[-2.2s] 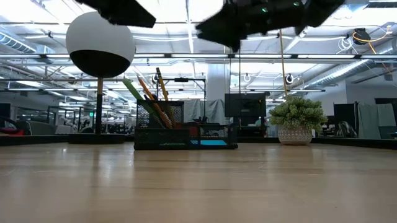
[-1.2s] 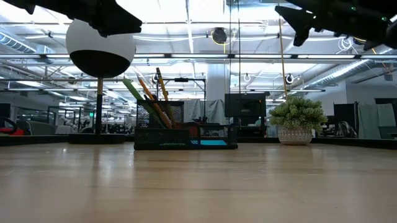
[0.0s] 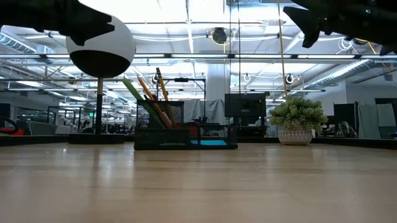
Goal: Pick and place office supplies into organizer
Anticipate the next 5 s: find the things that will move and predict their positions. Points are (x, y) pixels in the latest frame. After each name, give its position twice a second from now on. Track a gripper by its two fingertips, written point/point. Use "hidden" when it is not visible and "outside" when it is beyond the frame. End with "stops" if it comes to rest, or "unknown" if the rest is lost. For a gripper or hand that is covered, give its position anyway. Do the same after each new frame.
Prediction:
robot's left gripper: (116, 27)/(113, 19) (101, 21)/(97, 12) (97, 26)/(93, 17) (97, 32)/(94, 24) (97, 38)/(94, 32) (97, 52)/(93, 48) (97, 51)/(95, 47) (96, 53)/(91, 49) (100, 39)/(92, 33) (99, 54)/(89, 50) (101, 66)/(91, 61)
robot's right gripper: outside/(282, 7) outside/(303, 2) outside/(308, 3) (310, 20)/(304, 28) (308, 32)/(303, 39) (306, 53)/(301, 57) (305, 65)/(301, 67) (305, 66)/(301, 69) (305, 66)/(301, 69) (305, 72)/(301, 74) (305, 77)/(300, 78)

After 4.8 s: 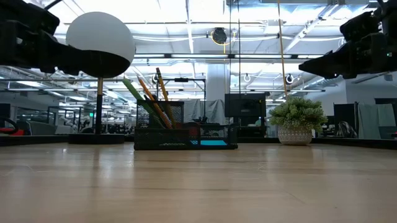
robot's right gripper: (305, 76)/(301, 77) (302, 58)/(298, 61) stops

